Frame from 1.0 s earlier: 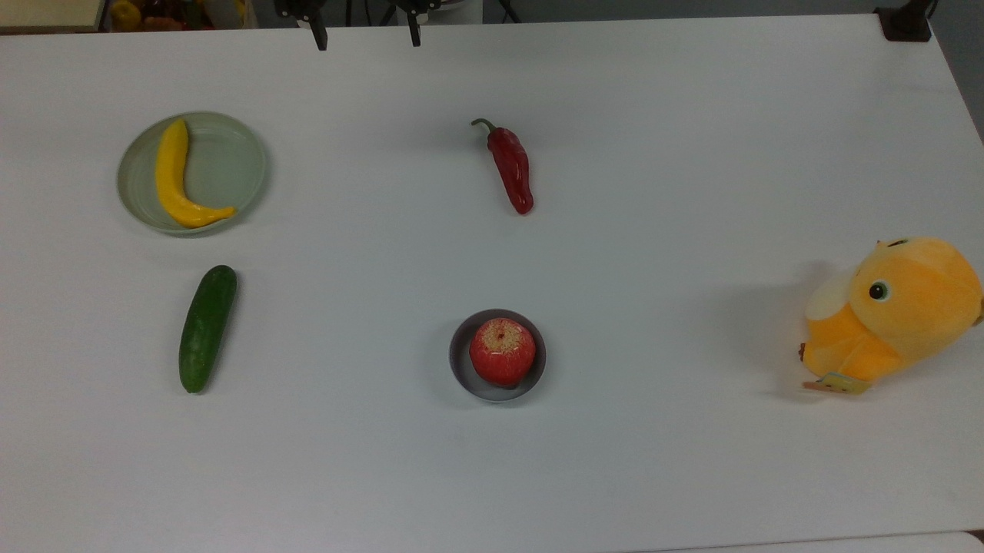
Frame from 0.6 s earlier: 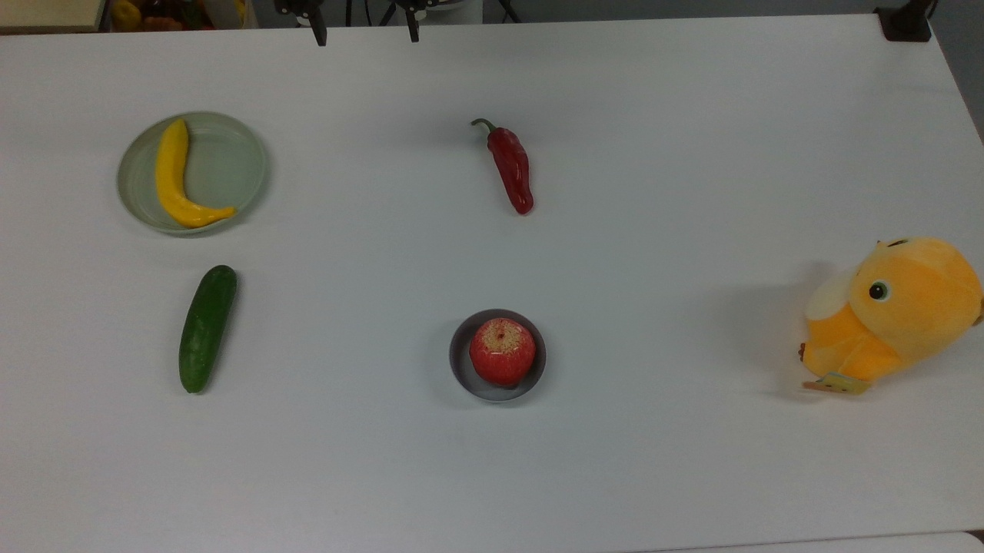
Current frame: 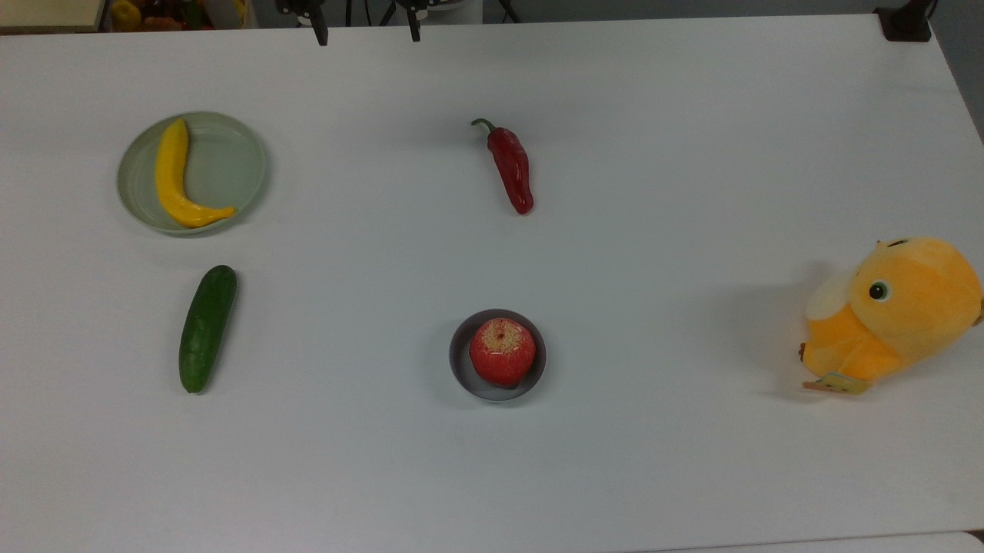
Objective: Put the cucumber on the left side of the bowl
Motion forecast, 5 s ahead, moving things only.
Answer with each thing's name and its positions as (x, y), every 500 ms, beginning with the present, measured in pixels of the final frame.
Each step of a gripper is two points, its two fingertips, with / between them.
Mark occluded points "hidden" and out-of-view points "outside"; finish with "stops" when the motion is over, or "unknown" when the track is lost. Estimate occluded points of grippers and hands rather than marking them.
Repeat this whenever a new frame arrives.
green cucumber: (206, 329) (206, 329) (206, 329) (206, 329) (206, 329) (206, 329) (206, 329) (207, 329) (213, 330) (218, 319) (310, 273)
gripper: (329, 40)/(413, 37) (330, 42)/(413, 39) (335, 53)/(415, 48) (314, 107)/(391, 97) (213, 213)/(290, 215) (173, 268)/(248, 277) (178, 300)/(250, 309) (191, 309)/(246, 315) (200, 313)/(236, 318) (190, 309)/(229, 313) (290, 241)/(332, 241)

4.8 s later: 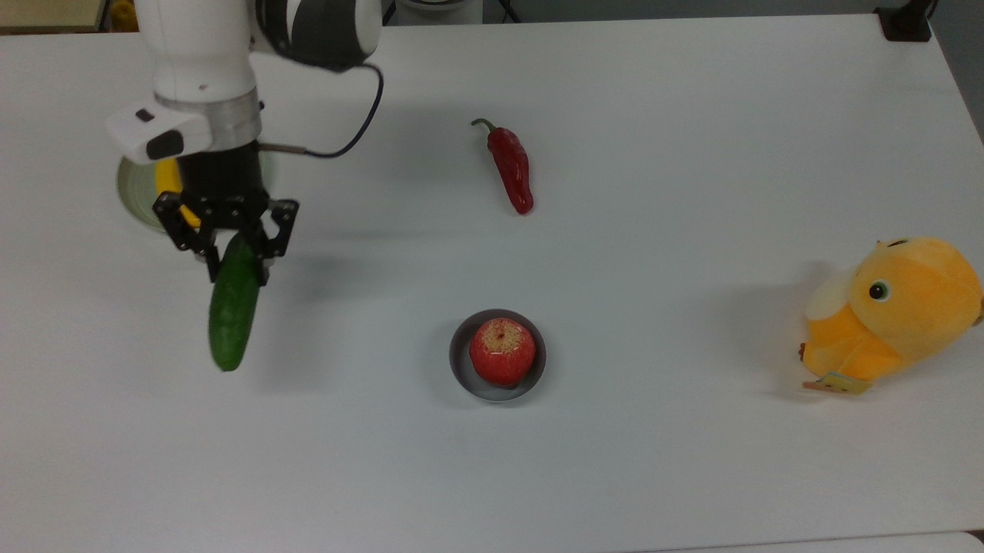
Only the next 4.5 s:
green cucumber: (235, 301) (388, 246) (530, 250) (571, 296) (575, 320) (567, 326) stops
gripper: (215, 282)/(256, 285) (361, 223)/(404, 223) (513, 226)/(554, 224) (550, 275)/(588, 274) (558, 301)/(593, 299) (546, 313)/(580, 311) (532, 310)/(593, 305) (529, 308)/(596, 304) (485, 239)/(557, 245) (429, 91)/(509, 108)

